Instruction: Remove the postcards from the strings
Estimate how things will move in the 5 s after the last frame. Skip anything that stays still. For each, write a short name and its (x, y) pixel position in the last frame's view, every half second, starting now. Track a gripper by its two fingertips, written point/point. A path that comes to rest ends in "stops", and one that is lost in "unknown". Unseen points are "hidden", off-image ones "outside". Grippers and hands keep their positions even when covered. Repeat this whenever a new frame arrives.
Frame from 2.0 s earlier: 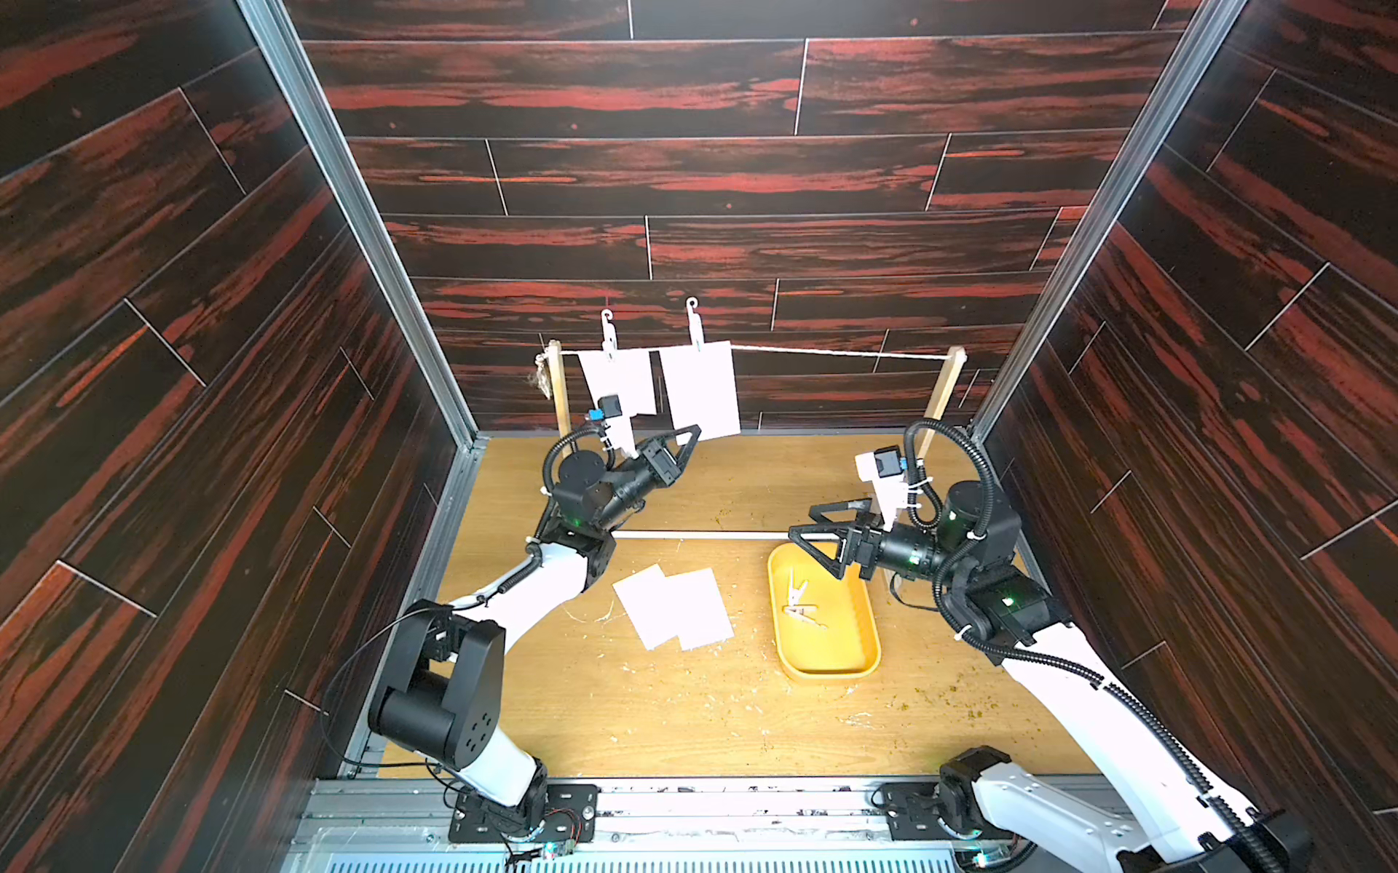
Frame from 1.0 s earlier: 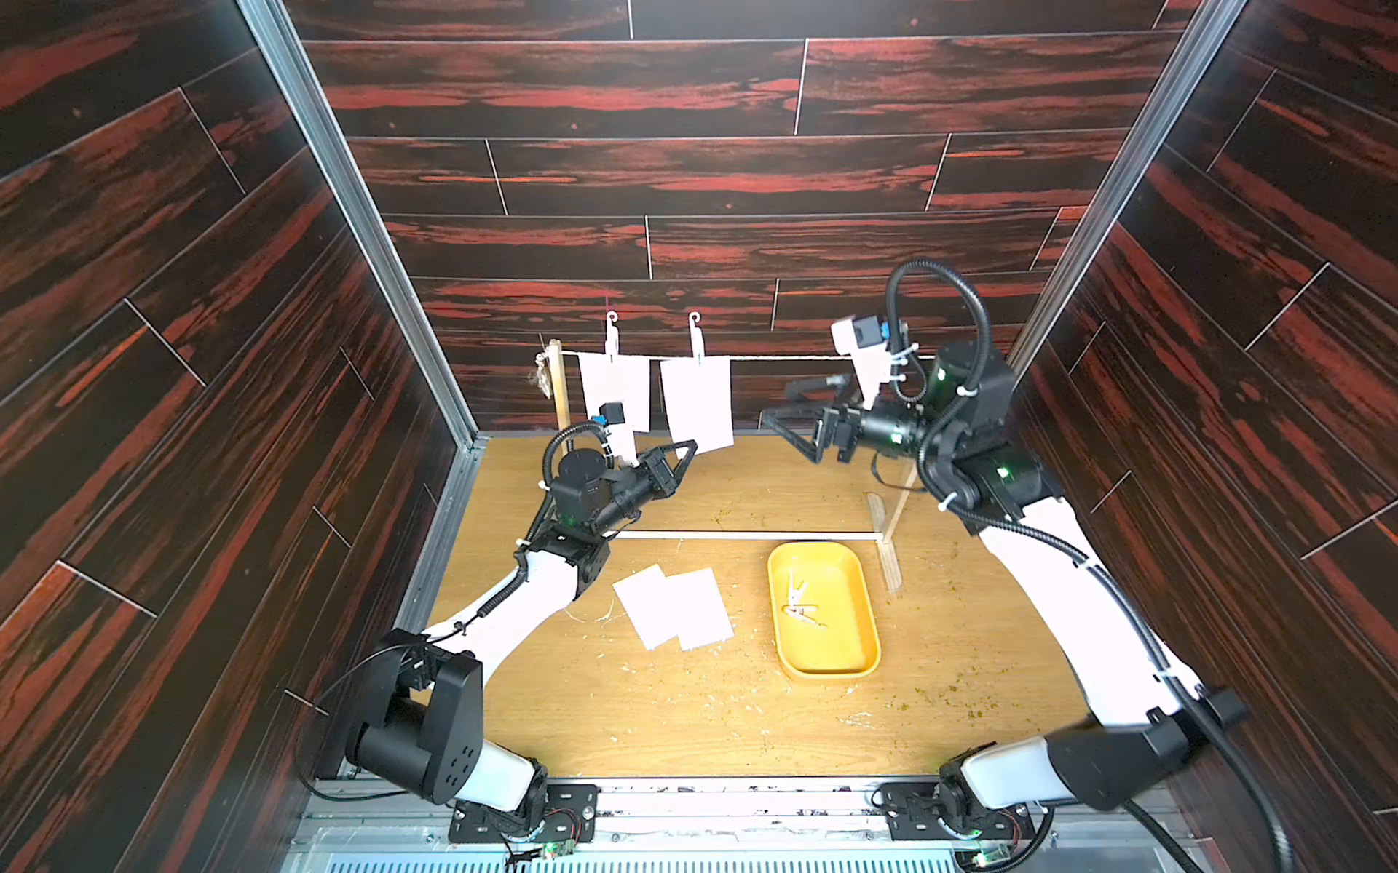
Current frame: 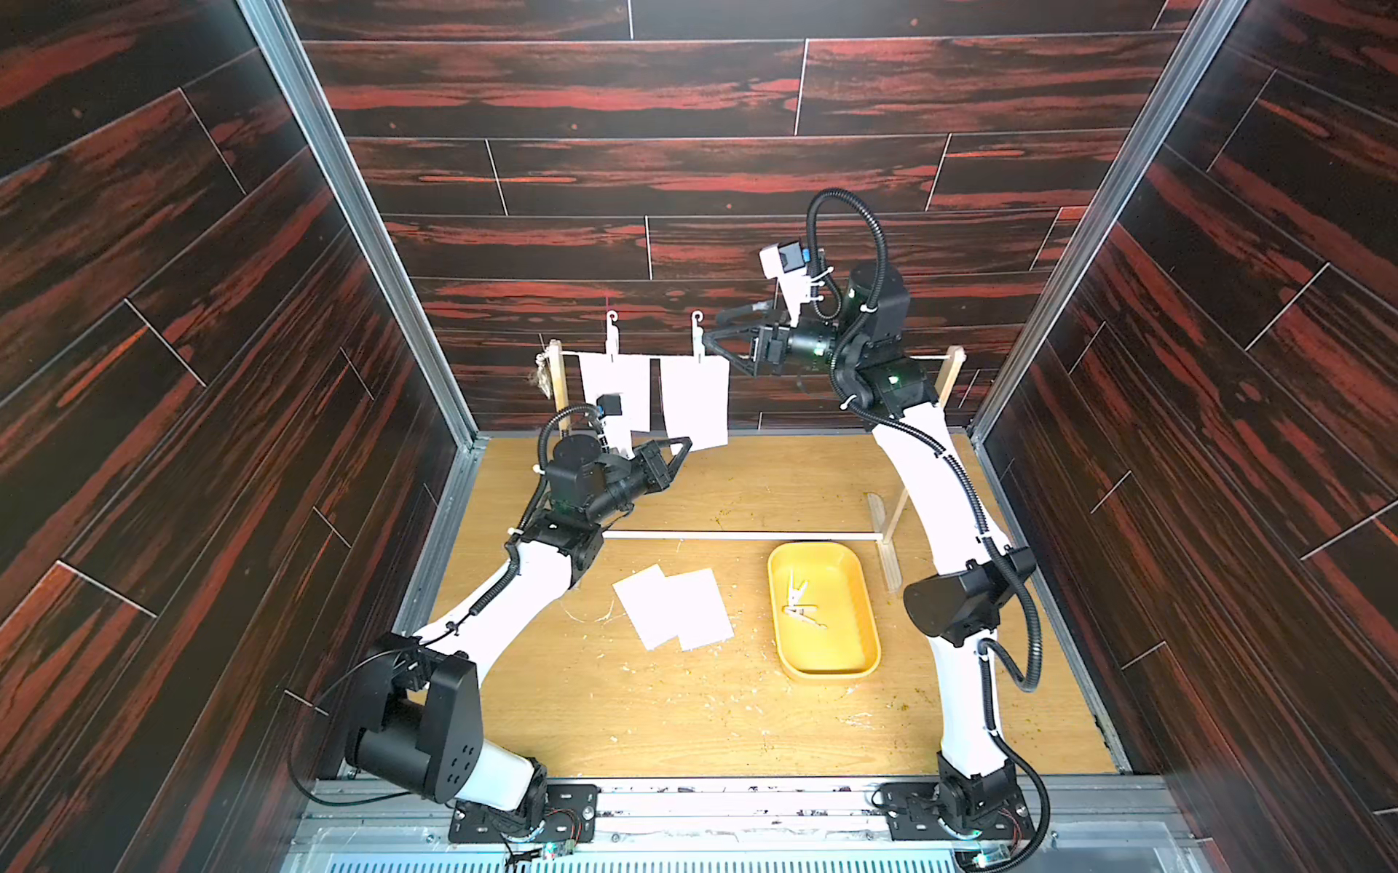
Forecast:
white postcard: (695, 404) (696, 406) (697, 406) (697, 406) (697, 406) (696, 409) (688, 416) (688, 438) (685, 469) (674, 502) (667, 538)
light blue hooked clothespin: (697, 336) (700, 340) (699, 344) (699, 345) (699, 343) (699, 342) (702, 339) (708, 332) (724, 319) (745, 319) (783, 304)
robot's left gripper: (688, 441)/(689, 441) (689, 444)/(690, 443) (688, 444)/(689, 443) (689, 445)/(690, 445) (689, 445)/(690, 444) (689, 445)/(690, 444) (688, 453)/(689, 453) (687, 477)/(687, 476) (682, 507)/(683, 507) (673, 537)/(674, 537) (665, 572)/(666, 571)
robot's right gripper: (705, 336)/(717, 318) (698, 343)/(704, 330) (692, 350)/(696, 338) (691, 352)/(696, 339) (692, 348)/(695, 340) (692, 345)/(696, 339) (693, 340)/(698, 333) (700, 329)/(707, 323) (714, 310)/(721, 304) (732, 315)/(740, 310) (775, 296)/(785, 291)

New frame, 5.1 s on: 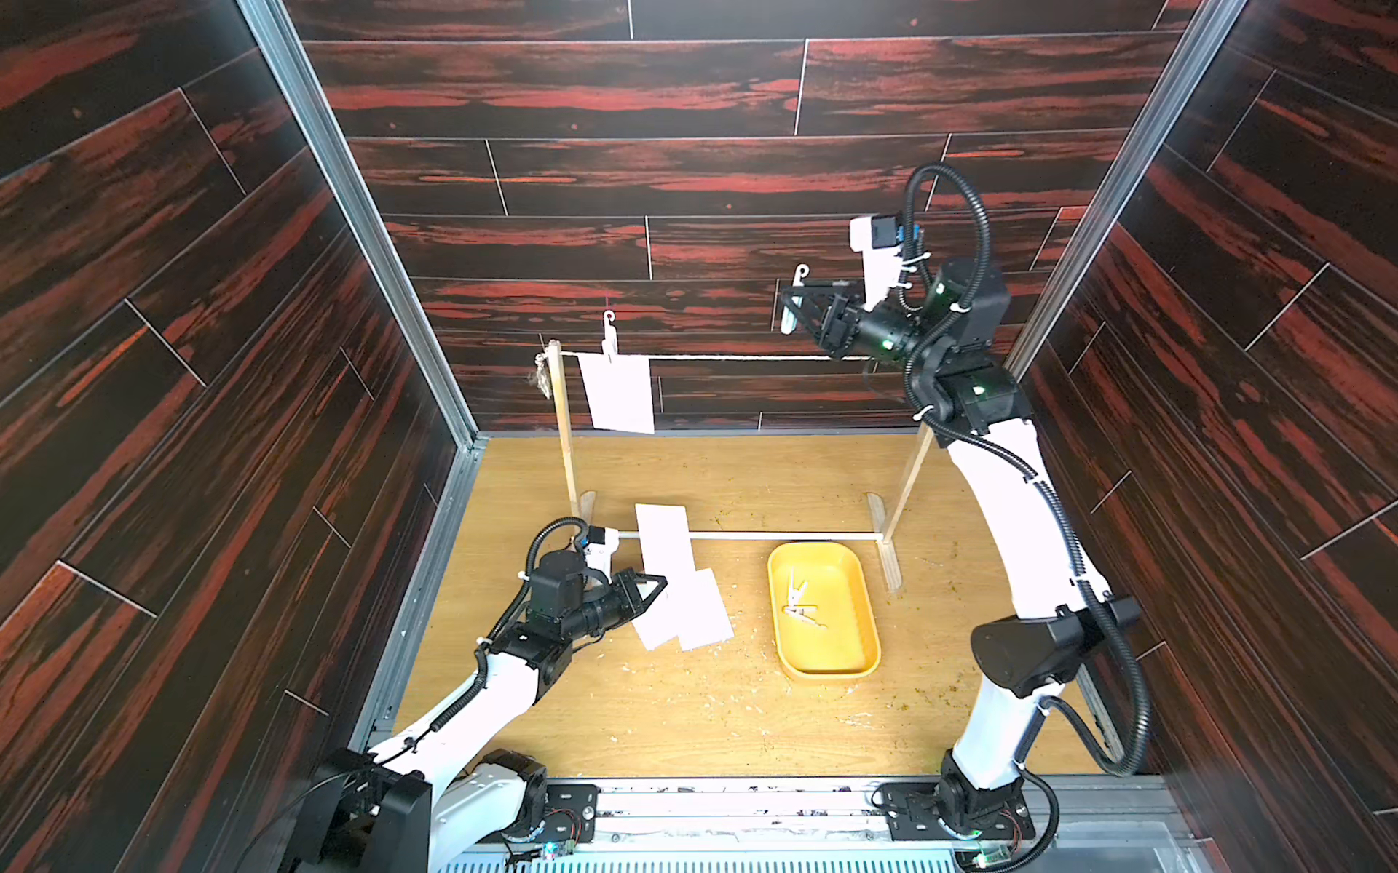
white postcard: (666, 546) (711, 598) (724, 615) (719, 625) stops
light blue hooked clothespin: (793, 299) (827, 365) (838, 475) (822, 562) (804, 609) (791, 622) stops
robot's left gripper: (666, 582)/(666, 582) (708, 619)/(709, 618) (718, 645)/(719, 644) (686, 654)/(708, 646) (646, 644)/(673, 637) (626, 589)/(661, 580) (599, 528)/(644, 511) (600, 468)/(639, 450) (617, 439)/(645, 425) (624, 428)/(644, 421) (628, 427)/(639, 425)
robot's right gripper: (784, 293)/(794, 287) (817, 359)/(827, 353) (827, 474)/(836, 467) (811, 559)/(820, 556) (793, 605)/(803, 603) (785, 615)/(806, 614) (784, 577)/(815, 570) (777, 547)/(800, 531) (777, 542)/(794, 519) stops

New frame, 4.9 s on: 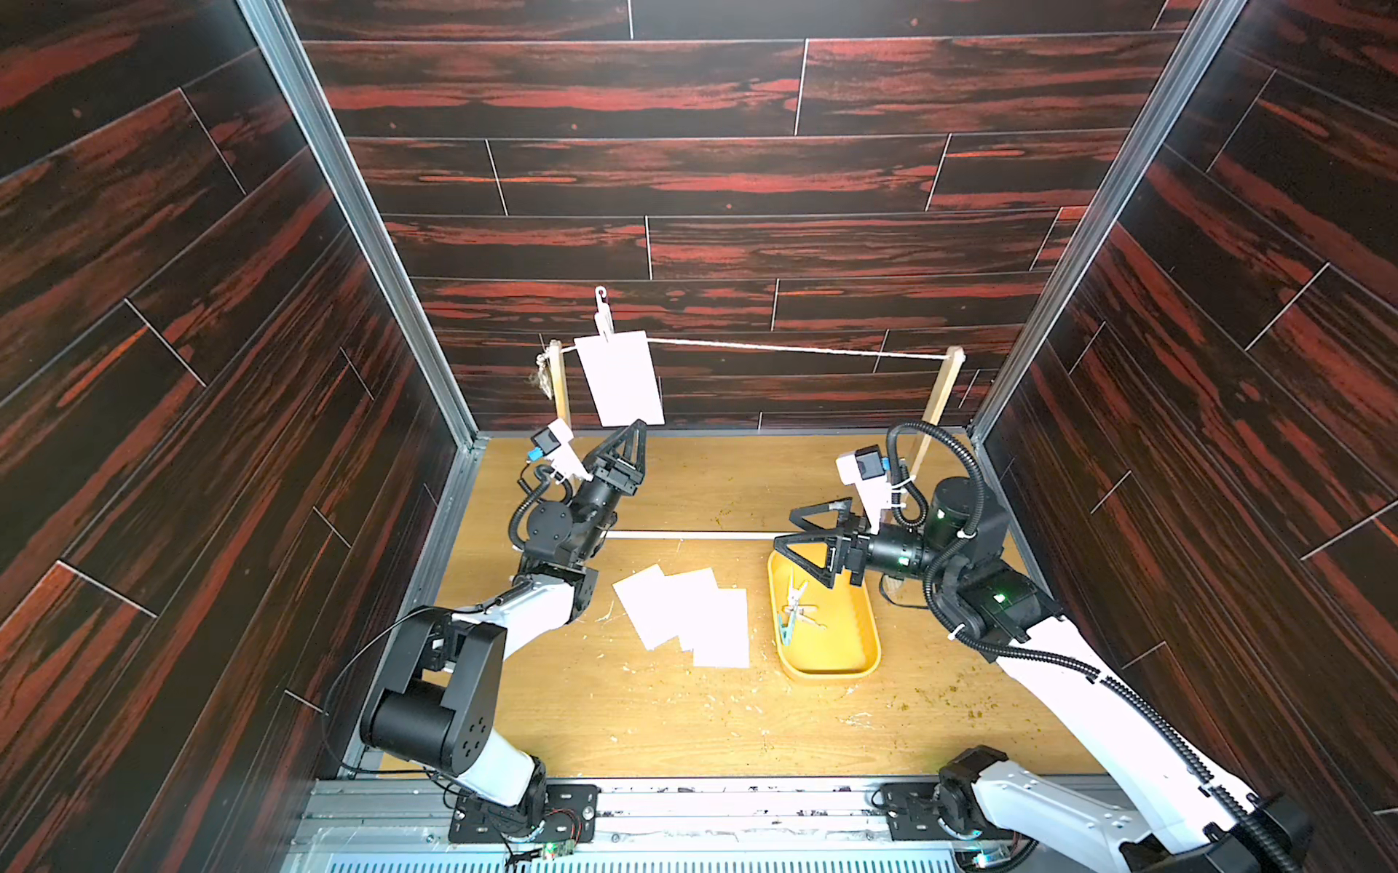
robot's left gripper: (630, 425)/(642, 422) (618, 439)/(625, 438) (614, 434)/(621, 433) (618, 428)/(618, 428) (629, 442)/(629, 442) (621, 442)/(621, 442) (615, 448)/(618, 447) (595, 486)/(621, 469) (526, 493)/(572, 466) (530, 458)/(579, 441) (560, 432)/(602, 424)
robot's right gripper: (774, 543)/(789, 517) (769, 545)/(783, 520) (765, 548)/(780, 522) (758, 547)/(773, 521) (745, 504)/(762, 474) (693, 374)/(714, 344) (662, 344)/(680, 322) (693, 391)/(715, 364) (737, 455)/(763, 421) (771, 498)/(797, 457) (772, 509)/(798, 468)

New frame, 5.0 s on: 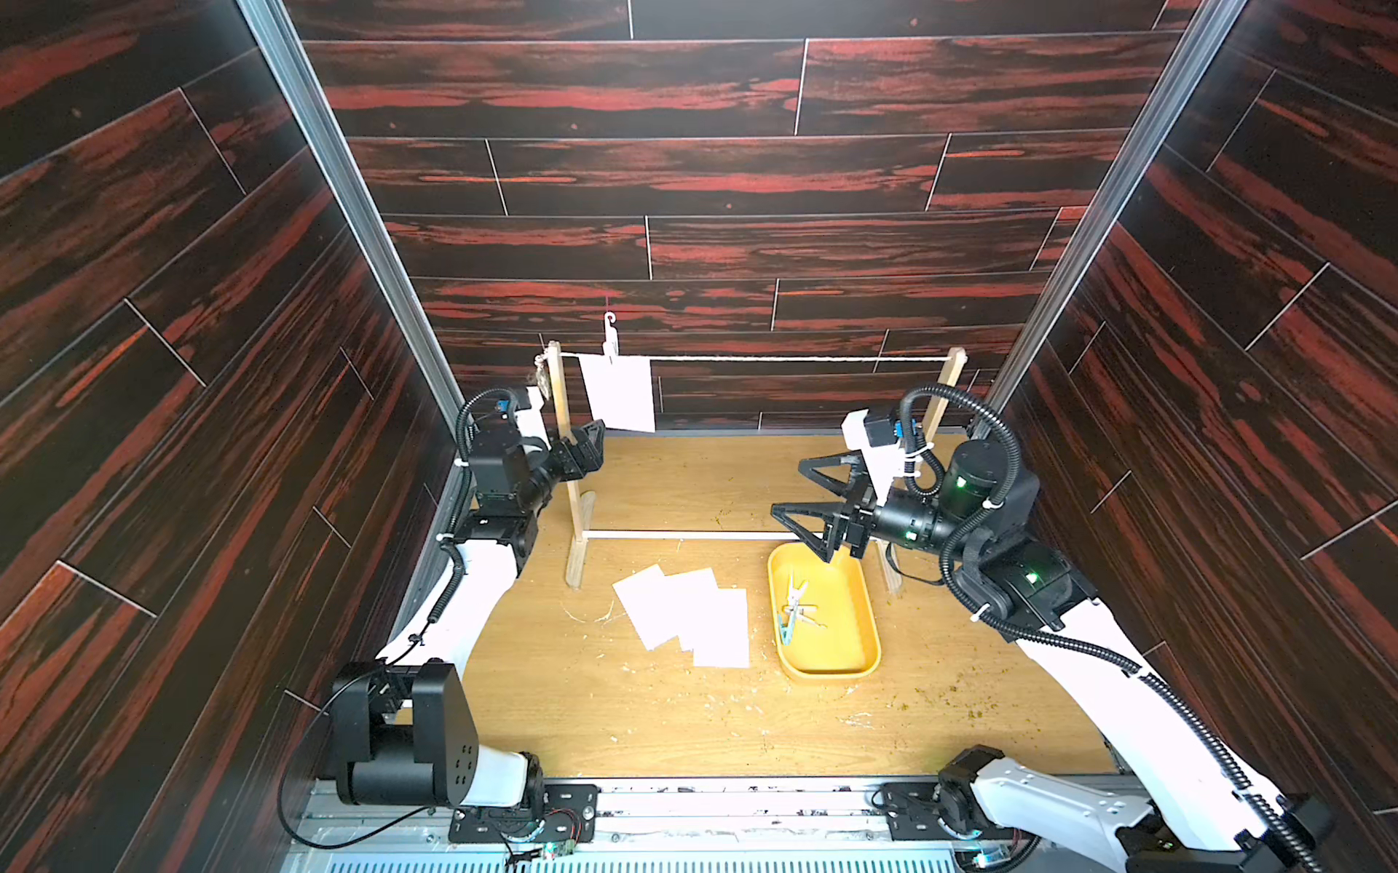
white postcard: (618, 393) (651, 395) (682, 399) stops
white hooked clothespin: (609, 336) (649, 338) (679, 343) (679, 343) (679, 343) (679, 343) (679, 341) (682, 312) (684, 313) (684, 321) (685, 324)
wooden rack with string: (747, 454) (778, 456) (806, 458) stops
robot's left gripper: (560, 432)/(602, 424) (597, 430)/(633, 426) (623, 432)/(658, 430) (600, 454)/(641, 448) (655, 477)/(686, 472) (680, 444)/(710, 439) (685, 427)/(712, 425) (682, 424)/(700, 426) (688, 429)/(689, 429) stops
robot's right gripper: (772, 509)/(798, 468) (771, 512)/(797, 472) (770, 512)/(796, 474) (760, 447)/(790, 407) (743, 420)/(773, 380) (749, 437)/(777, 395) (755, 441)/(781, 396) (751, 447)/(777, 405) (733, 411)/(761, 371) (695, 328)/(721, 298) (689, 315)/(705, 304)

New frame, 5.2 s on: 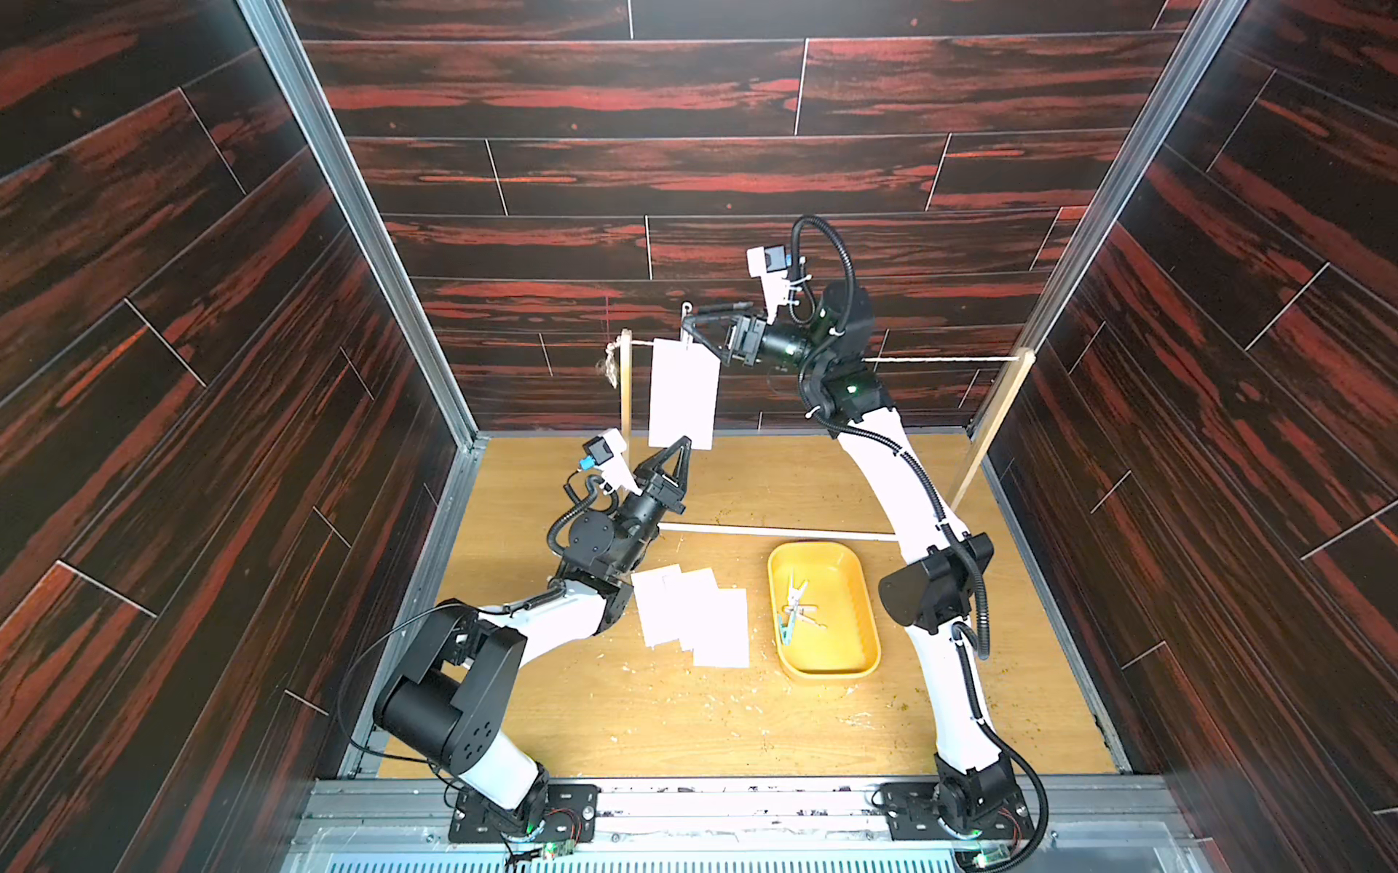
white postcard: (684, 395) (686, 393) (687, 393) (688, 394) (689, 402) (688, 421) (690, 445) (693, 492) (693, 562) (686, 625) (680, 654)
white hooked clothespin: (686, 325) (695, 321) (695, 323) (697, 324) (697, 328) (709, 316) (731, 313) (762, 348) (792, 416) (803, 485) (806, 531)
robot's left gripper: (689, 439)/(689, 439) (690, 436)/(690, 436) (690, 437)/(691, 437) (691, 438)/(691, 438) (690, 446)/(691, 446) (690, 466)/(691, 466) (689, 487)/(690, 487) (691, 527)/(692, 527) (686, 593)/(686, 592) (681, 650)/(681, 649) (646, 693)/(662, 677)
robot's right gripper: (685, 320)/(699, 312) (679, 329)/(683, 318) (679, 330)/(683, 324) (681, 328)/(684, 324) (682, 328)/(685, 325) (694, 310)/(698, 306) (713, 302)/(718, 298) (748, 332)/(753, 327) (777, 417)/(782, 411) (787, 484)/(793, 478) (788, 526)/(795, 522)

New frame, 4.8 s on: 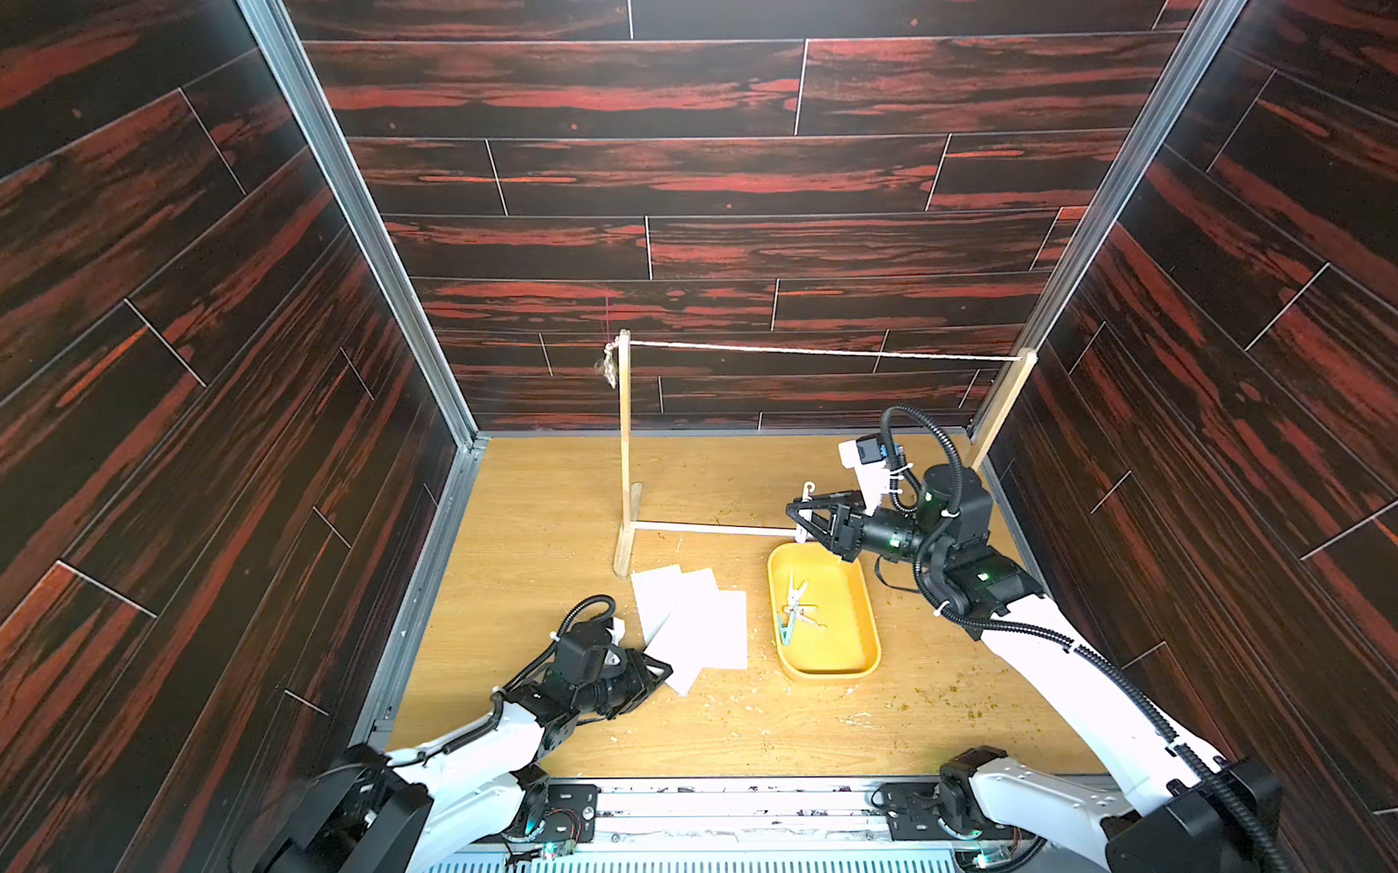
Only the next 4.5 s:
white hooked clothespin: (804, 513) (808, 559) (809, 595) (806, 622) (804, 646) stops
robot's left gripper: (662, 680)/(671, 671) (625, 700)/(647, 680) (627, 640)/(650, 623) (645, 610)/(669, 596) (614, 581)/(647, 565) (551, 540)/(602, 525) (485, 565)/(538, 547) (493, 563)/(541, 547) stops
robot's right gripper: (787, 509)/(794, 504) (793, 552)/(800, 549) (795, 597)/(804, 596) (788, 616)/(806, 616) (797, 575)/(841, 572) (865, 523)/(921, 533) (918, 547)/(978, 561) (910, 546)/(969, 557) stops

